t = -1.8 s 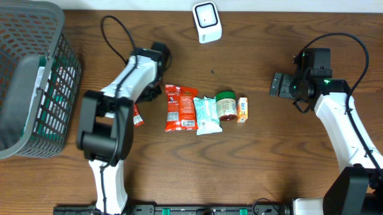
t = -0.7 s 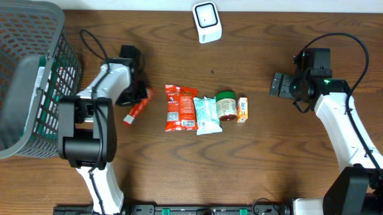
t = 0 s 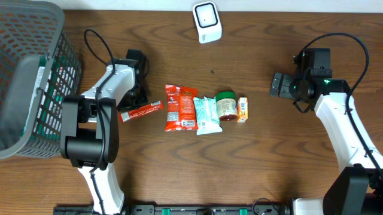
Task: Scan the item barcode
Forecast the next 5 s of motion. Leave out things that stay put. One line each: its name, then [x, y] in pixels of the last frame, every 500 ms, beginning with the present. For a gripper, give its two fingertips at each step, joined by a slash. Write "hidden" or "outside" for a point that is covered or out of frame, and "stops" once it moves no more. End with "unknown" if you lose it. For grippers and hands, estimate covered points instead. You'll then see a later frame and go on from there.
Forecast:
thin red stick sachet: [141, 112] [141, 113] [145, 113] [150, 115] [155, 117] stops
robot's left gripper: [128, 109]/[129, 109] [133, 118]/[134, 117] [134, 112]/[137, 112] [138, 114]/[141, 113] [145, 119]/[148, 118] [138, 103]/[146, 101] [15, 42]/[51, 21] outside/[9, 77] [19, 98]/[44, 84] [29, 105]/[53, 93] [34, 106]/[56, 94]

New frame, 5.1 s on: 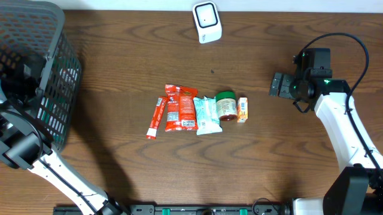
thin red stick sachet: [157, 118] [157, 118] [157, 118] [157, 118] [157, 118] [157, 118] [159, 117] [163, 117] [166, 116] stops
large green and white package: [52, 97] [52, 97] [51, 96] [24, 76] [38, 61] [100, 71] [121, 97] [143, 112] [148, 108] stops
robot's left gripper: [36, 106]/[56, 95] [44, 104]/[57, 96] [54, 98]/[54, 97] outside outside [108, 82]/[109, 81] [116, 110]/[117, 109] [136, 116]/[137, 116] [147, 110]/[148, 110] [130, 114]/[151, 108] [136, 110]/[139, 109]

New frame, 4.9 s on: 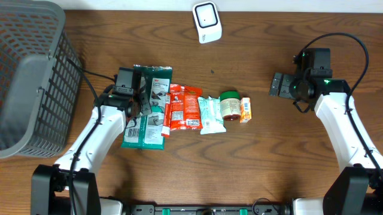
thin red stick sachet: [167, 115] [167, 115] [167, 115] [167, 115] [166, 115] [166, 115] [163, 115] [157, 116] stops
red snack bag: [186, 107] [186, 107] [186, 107] [185, 107] [185, 107] [184, 107] [181, 108] [176, 108] stops
pale teal packet: [212, 115] [212, 115] [212, 115] [212, 115] [211, 115] [210, 115] [207, 115] [202, 116] stops
jar with green lid: [230, 106] [230, 106] [230, 106] [230, 106] [229, 106] [227, 106] [224, 106] [219, 107] stops
robot's left gripper: [136, 108]/[139, 107] [130, 114]/[144, 111] [99, 95]/[123, 85] stops
robot's right gripper: [273, 85]/[301, 91] [273, 85]/[301, 91] [273, 78]/[301, 85] [266, 81]/[289, 86] [241, 92]/[251, 92] [229, 102]/[240, 101] [218, 112]/[229, 110] [212, 112]/[226, 110] [230, 101]/[247, 99] [240, 104]/[256, 104] [244, 111]/[248, 111]

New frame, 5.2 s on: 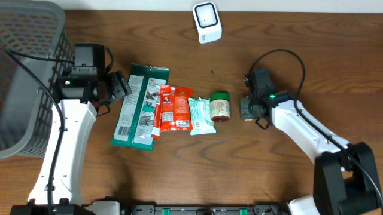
small orange tissue pack: [249, 109] hidden hidden [251, 107] [251, 107] [251, 107] [250, 106] [259, 102] hidden hidden hidden
robot's right gripper: [248, 108]/[252, 108] [262, 103]/[265, 103] [254, 110]/[265, 109] [244, 105]/[258, 104] [260, 93]/[271, 96] [253, 106]/[260, 108] [256, 106]/[256, 106] [262, 102]/[262, 102] [257, 101]/[257, 101] [259, 107]/[260, 106] [254, 109]/[260, 107]

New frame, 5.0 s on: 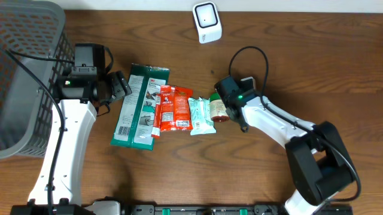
small orange tissue pack: hidden hidden hidden [266, 108] [266, 108] [266, 108] [265, 108] [263, 83] [253, 39] hidden hidden
robot's right gripper: [254, 109]/[260, 107] [247, 108]/[253, 107] [242, 107]/[248, 106] [280, 85]/[295, 89] [276, 102]/[287, 104] [268, 106]/[274, 107] [268, 109]/[270, 109] [274, 83]/[274, 83] [262, 37]/[262, 37] [239, 1]/[239, 1] [212, 7]/[212, 7]

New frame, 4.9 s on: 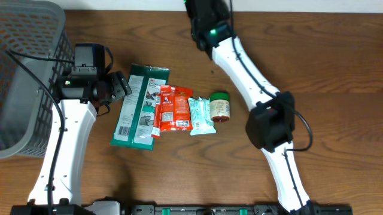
small orange tissue pack: hidden hidden [209, 17] [214, 16] hidden [293, 34] [296, 78] [300, 97] [303, 98] stops
robot's right gripper: [216, 4]/[216, 4] [210, 17]/[210, 17] [210, 17]/[210, 17] [216, 16]/[216, 16] outside [309, 38]/[309, 38] [296, 81]/[296, 81] [303, 96]/[310, 98] [298, 98]/[315, 102] [274, 89]/[286, 94] [218, 90]/[235, 91]

